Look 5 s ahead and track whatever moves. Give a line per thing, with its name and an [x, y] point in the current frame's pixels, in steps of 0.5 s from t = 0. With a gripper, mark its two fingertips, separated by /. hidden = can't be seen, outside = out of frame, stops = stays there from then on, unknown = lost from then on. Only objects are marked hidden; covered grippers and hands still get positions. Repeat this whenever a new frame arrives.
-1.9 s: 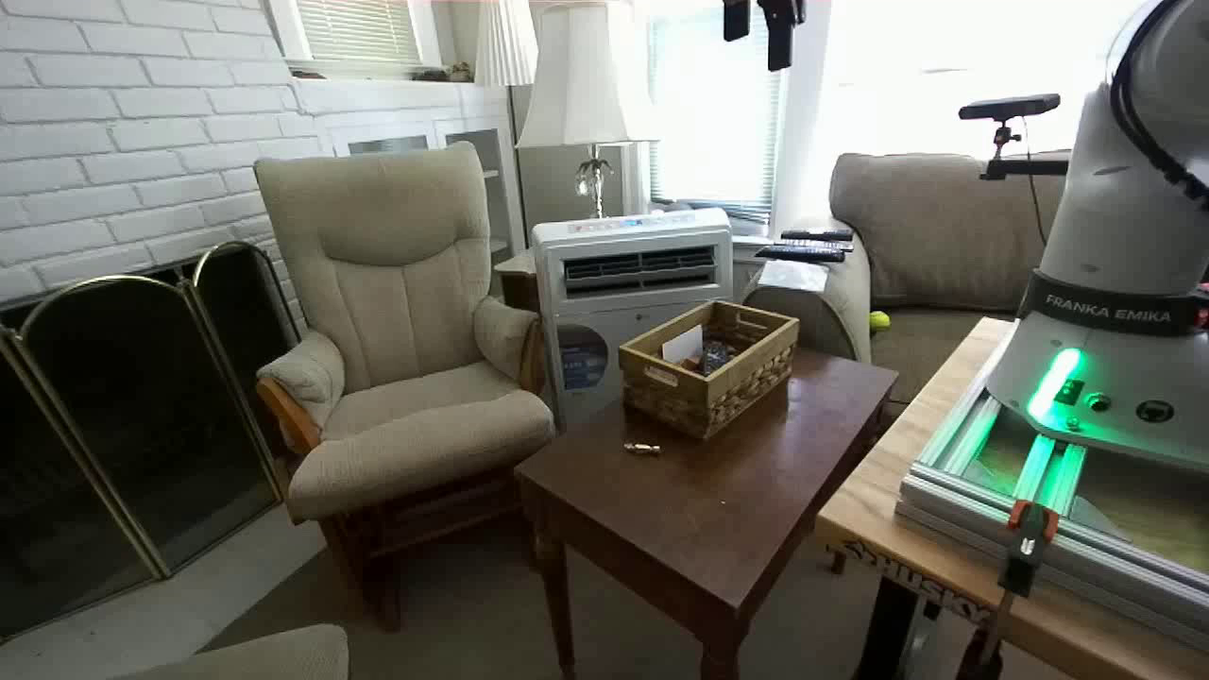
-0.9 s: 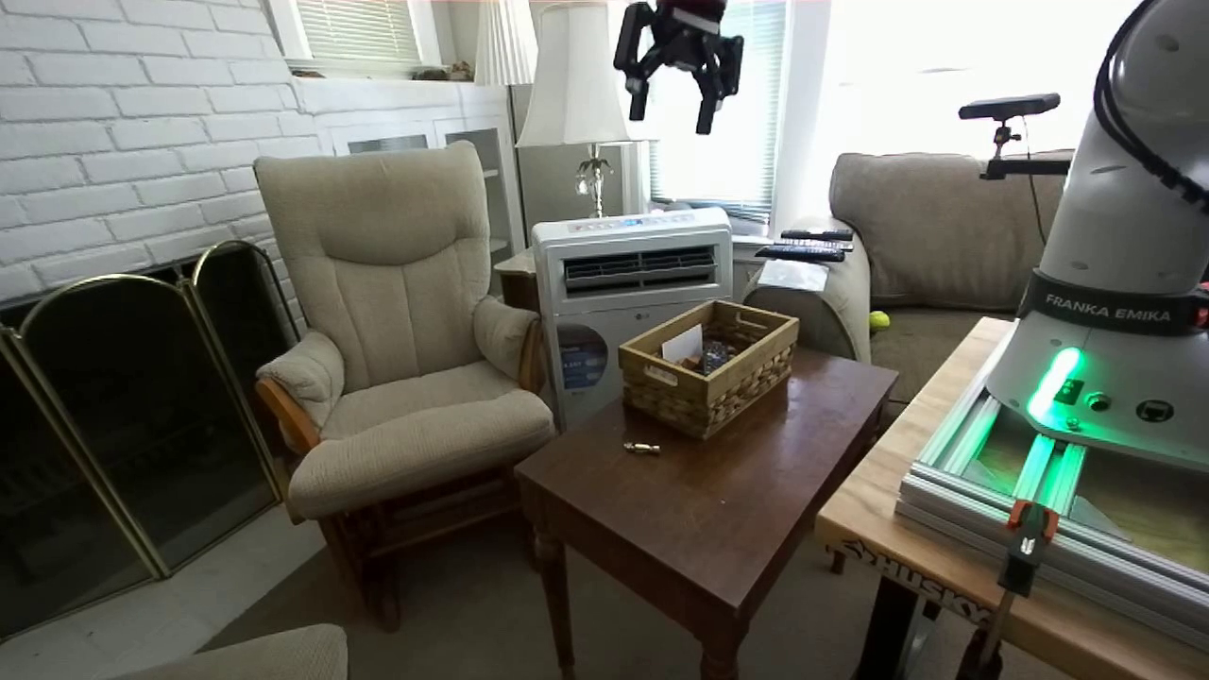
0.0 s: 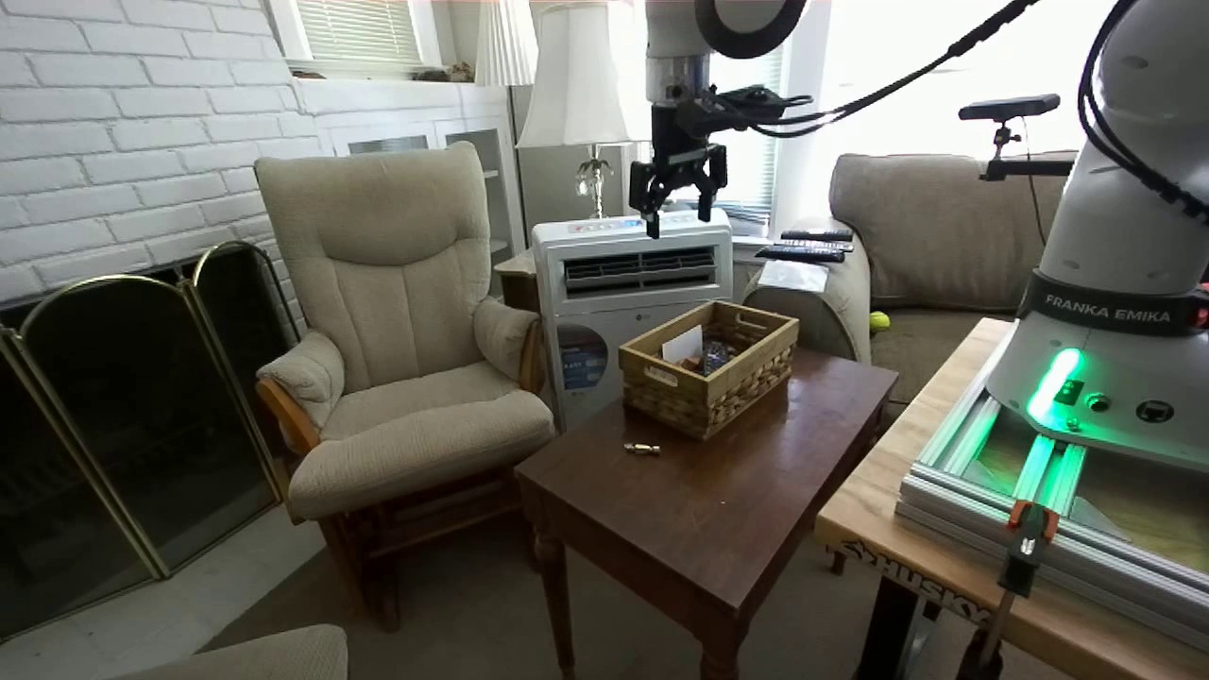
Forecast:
woven basket: [708, 366] [708, 366] [708, 366] [708, 366] [708, 366] [708, 366] [708, 366] [705, 367] [699, 368] [689, 368] [682, 368]
gripper: [701, 221]/[654, 236] [701, 266]/[656, 282] [696, 264]/[655, 283] [694, 298]/[669, 325] [688, 340]/[659, 364] [677, 360]/[647, 384] [668, 374]/[648, 390] [660, 384]/[656, 388] [657, 388]/[653, 392] [662, 391]/[659, 396] [675, 394]/[674, 399]

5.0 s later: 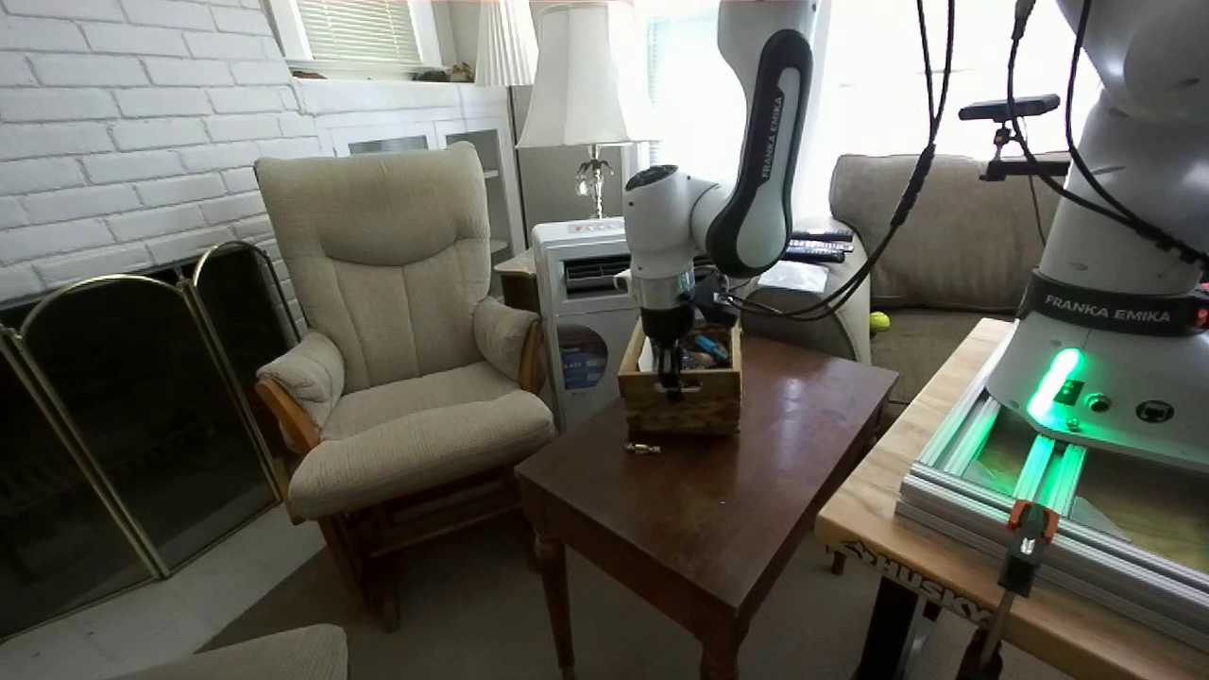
woven basket: [682, 368] [681, 371] [676, 374] [671, 376] [670, 376] [663, 376] [669, 383] [675, 389] [681, 393] [687, 397] [693, 401]
gripper: [675, 394]/[674, 399] [685, 399]/[687, 404] [692, 402]/[696, 407] [694, 401]/[698, 406] [693, 402]/[697, 407] [693, 401]/[698, 406] [717, 410]/[723, 413] [731, 412]/[738, 415] [743, 409]/[752, 411] [757, 414]/[765, 417] [770, 424]/[779, 426]

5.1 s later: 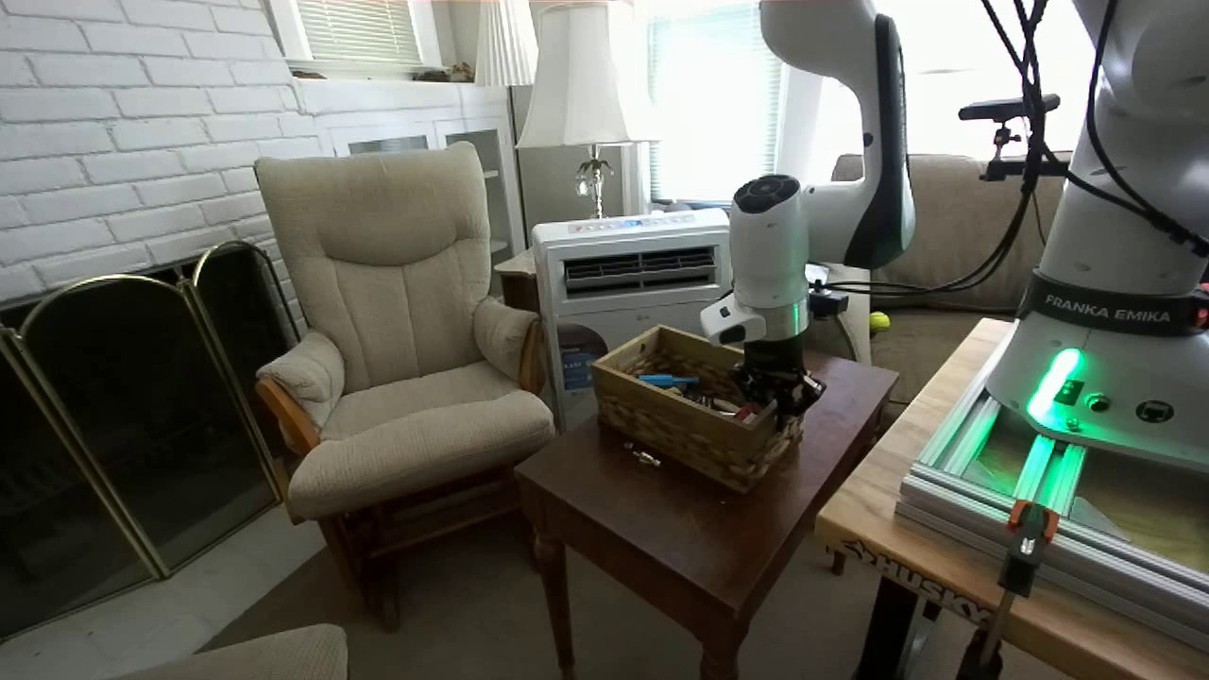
gripper: [772, 425]/[781, 427] [775, 423]/[784, 426] [771, 418]/[796, 426] [758, 396]/[809, 413] [760, 365]/[811, 386] [756, 322]/[791, 348] [748, 278]/[759, 306] [747, 252]/[737, 276] [765, 249]/[742, 267] [761, 251]/[734, 269] [748, 252]/[712, 263]

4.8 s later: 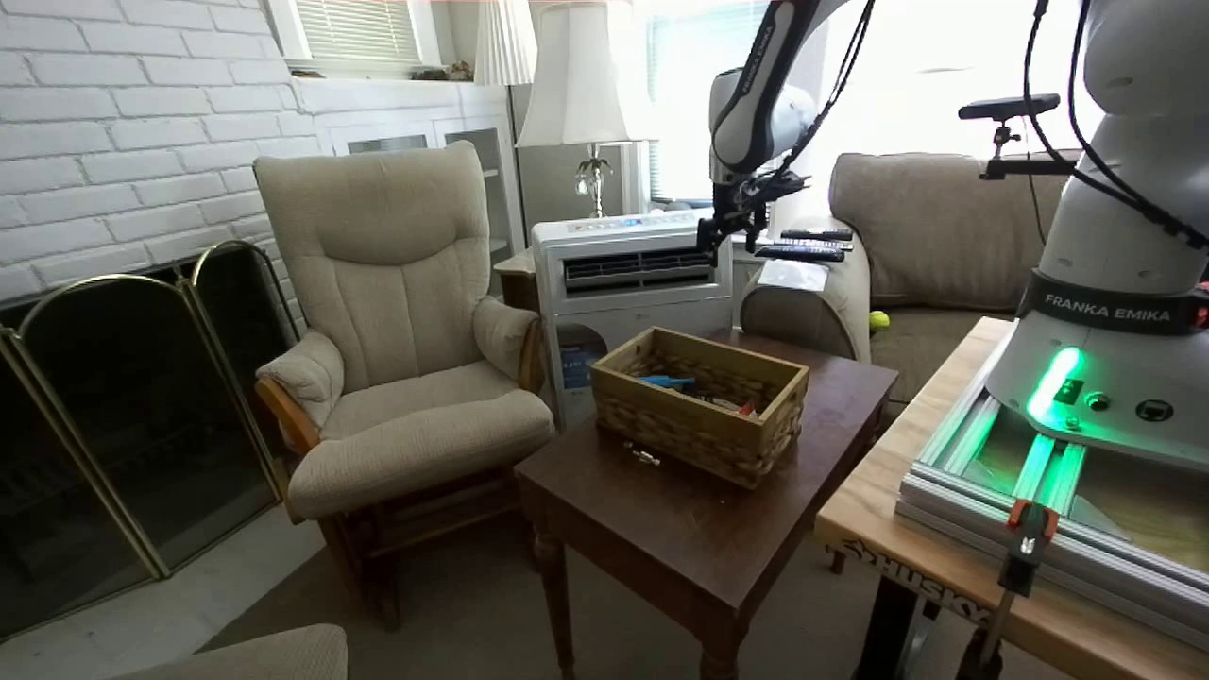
gripper: [749, 253]/[715, 266] [759, 246]/[722, 256] [779, 244]/[743, 255] [791, 241]/[758, 253] [792, 237]/[761, 251] [806, 231]/[778, 248] [798, 235]/[776, 253] [793, 245]/[776, 261] [798, 237]/[781, 255] [793, 251]/[782, 263] [792, 252]/[783, 262]

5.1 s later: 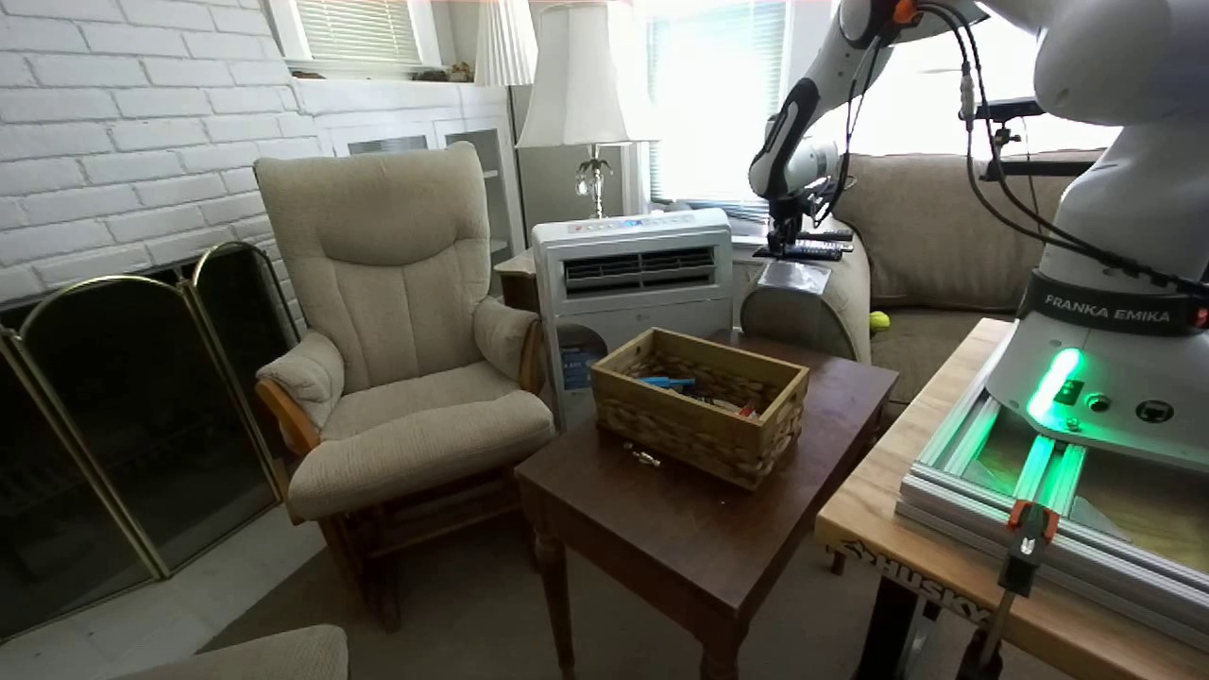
black remote control: [795, 253] [794, 245] [782, 259] [773, 281] [766, 301] [758, 320] [750, 339] [746, 347] stops
gripper: [792, 250]/[783, 261] [787, 240]/[780, 251] [772, 257]/[766, 267] [765, 281]/[760, 292] [748, 305]/[742, 315] [746, 329]/[738, 339] [742, 343]/[733, 354] [738, 351]/[730, 361] [741, 345]/[727, 362] [748, 336]/[732, 355] [752, 318]/[736, 336]

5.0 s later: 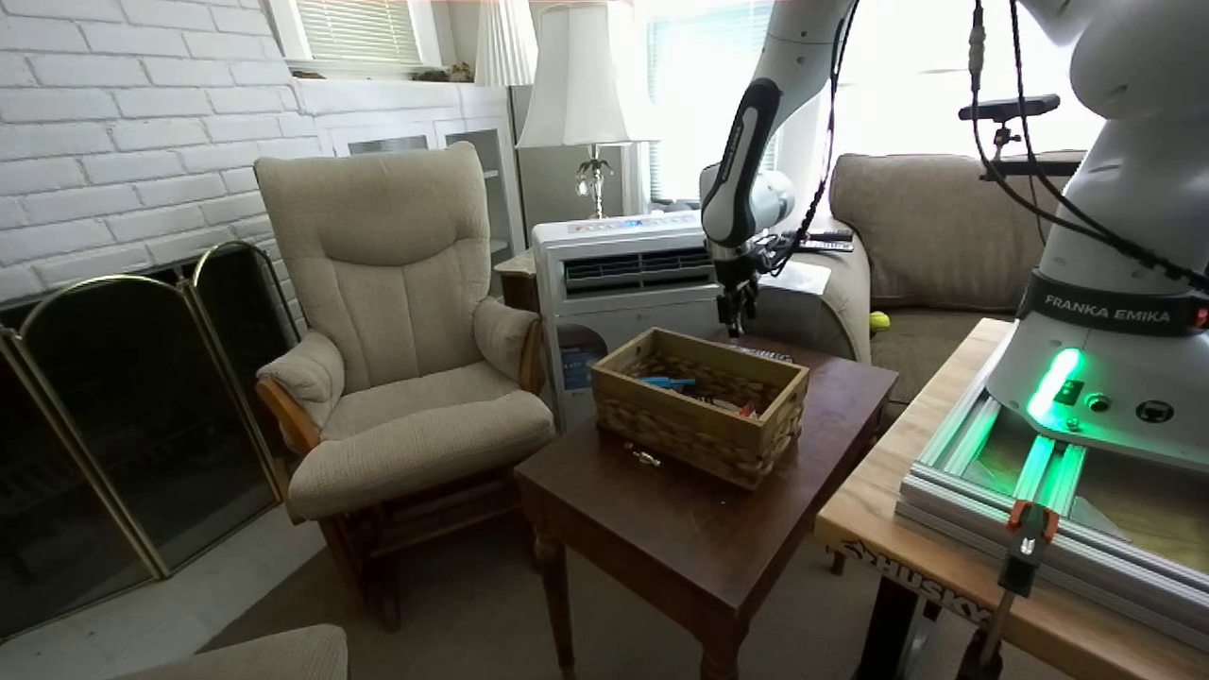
gripper: [752, 318]/[736, 336] [759, 299]/[748, 313] [760, 285]/[754, 298] [764, 284]/[761, 297] [760, 284]/[760, 297] [751, 295]/[754, 311] [734, 312]/[740, 331] [717, 318]/[724, 339] [701, 333]/[709, 356] [684, 350]/[692, 374] [679, 370]/[688, 397]

